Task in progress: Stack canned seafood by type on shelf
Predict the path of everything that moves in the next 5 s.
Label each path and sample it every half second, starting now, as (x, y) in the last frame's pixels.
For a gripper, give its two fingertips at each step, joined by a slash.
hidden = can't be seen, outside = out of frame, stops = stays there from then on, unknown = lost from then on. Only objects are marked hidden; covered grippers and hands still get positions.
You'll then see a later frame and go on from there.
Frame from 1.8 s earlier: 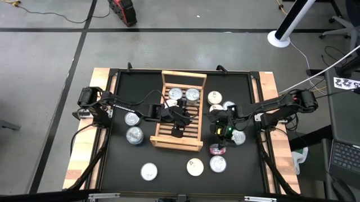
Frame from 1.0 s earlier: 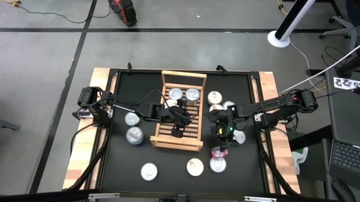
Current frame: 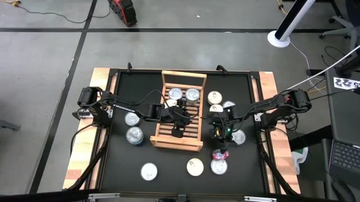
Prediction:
pink-label can: (220, 154) (220, 154) (219, 153) (217, 150) (216, 149) (216, 149) (215, 149) (215, 149) (214, 149) (214, 149) (212, 143)
right gripper: (222, 149)/(224, 154) (222, 149)/(224, 154) (221, 147)/(224, 153) (219, 144)/(223, 149) (218, 142)/(223, 147) (219, 140)/(226, 148) (220, 139)/(229, 149) (217, 140)/(225, 152) (213, 142)/(220, 155) (211, 144)/(217, 155) (210, 137)/(215, 149)

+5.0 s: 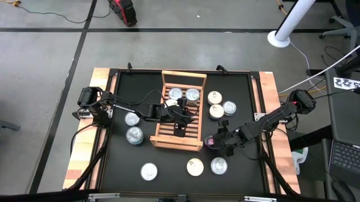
pink-label can: (212, 143) (206, 120) (200, 116) (193, 112) (192, 109) (189, 96) (177, 97) (175, 98) stops
left gripper: (191, 108)/(190, 122) (193, 107)/(192, 122) (193, 106)/(192, 121) (193, 105)/(192, 121) (194, 104)/(193, 117) (190, 91)/(189, 105) (179, 91)/(178, 105) (177, 92)/(176, 106) stops
right gripper: (210, 137)/(215, 149) (205, 114)/(208, 126) (200, 110)/(201, 122) (194, 107)/(195, 118) (195, 104)/(195, 117) (203, 101)/(201, 116) (207, 106)/(207, 120) stops

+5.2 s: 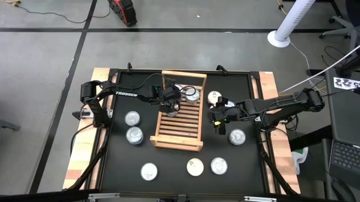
blue-label can: (134, 135) (134, 135) (134, 135) hidden hidden (134, 135) (134, 135) (134, 135) (135, 135) (135, 134) (139, 128)
wooden slatted shelf: (179, 111) (179, 111) (179, 111) (178, 115) (176, 120) stops
gold-lid can: (172, 108) (172, 108) (172, 108) (169, 112) (166, 117) stops
silver-lid can: (192, 96) (192, 96) (192, 96) (190, 99) (187, 103) stops
left gripper: (176, 90)/(174, 107) (175, 88)/(173, 106) (169, 97)/(166, 114) (159, 117)/(153, 132) (148, 141)/(138, 154) (145, 139)/(133, 151) (143, 135)/(129, 146) (142, 132)/(129, 143) (141, 131)/(130, 142) (141, 130)/(130, 141) (144, 124)/(134, 135)

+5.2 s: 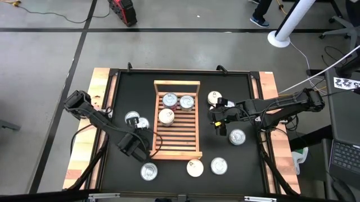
blue-label can: (141, 125) (149, 114) (162, 109) (174, 105) (187, 100) stops
left gripper: (146, 121)/(137, 132) (152, 109)/(146, 122) (164, 104)/(159, 117) (176, 99)/(172, 112) (187, 93)/(186, 108) (188, 94)/(187, 108) (188, 94)/(186, 108) (188, 94)/(186, 109) (189, 96)/(186, 112) stops
right gripper: (208, 108)/(209, 123) (208, 108)/(209, 123) (208, 108)/(209, 123) (208, 108)/(209, 123) (208, 108)/(209, 123) (208, 108)/(209, 123) (208, 108)/(209, 123) (208, 108)/(209, 123) (211, 108)/(212, 123) (214, 106)/(215, 122) (215, 106)/(216, 120)

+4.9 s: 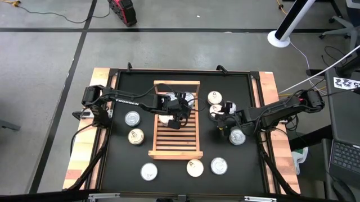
gold-lid can: (217, 112) (216, 112) (216, 112) (214, 112) (210, 113) (204, 115) (199, 117) (188, 121) (187, 119) stops
left gripper: (190, 99)/(187, 114) (190, 99)/(187, 114) (190, 99)/(187, 114) (190, 99)/(187, 114) (189, 100)/(186, 116) (186, 99)/(183, 115) (186, 99)/(183, 115) (186, 99)/(183, 115) (182, 103)/(178, 119) (168, 110)/(163, 126) (151, 115)/(144, 130)
right gripper: (215, 105)/(216, 121) (215, 106)/(216, 120) (214, 106)/(216, 119) (213, 106)/(215, 119) (210, 107)/(211, 120) (204, 109)/(205, 122) (199, 111)/(201, 123) (189, 114)/(190, 127) (188, 112)/(189, 126) stops

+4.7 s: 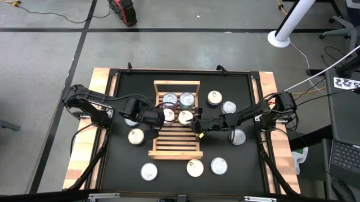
silver-lid can: (132, 118) hidden hidden hidden hidden hidden hidden hidden (157, 131) (163, 135) (163, 134)
left gripper: (160, 114)/(155, 129) (144, 116)/(137, 130) (140, 114)/(133, 128) (138, 113)/(131, 127) (137, 113)/(130, 126) (137, 113)/(131, 126) (141, 113)/(135, 126) (150, 118)/(144, 130) (160, 125)/(154, 137) (166, 129)/(159, 141) (166, 128)/(160, 140)

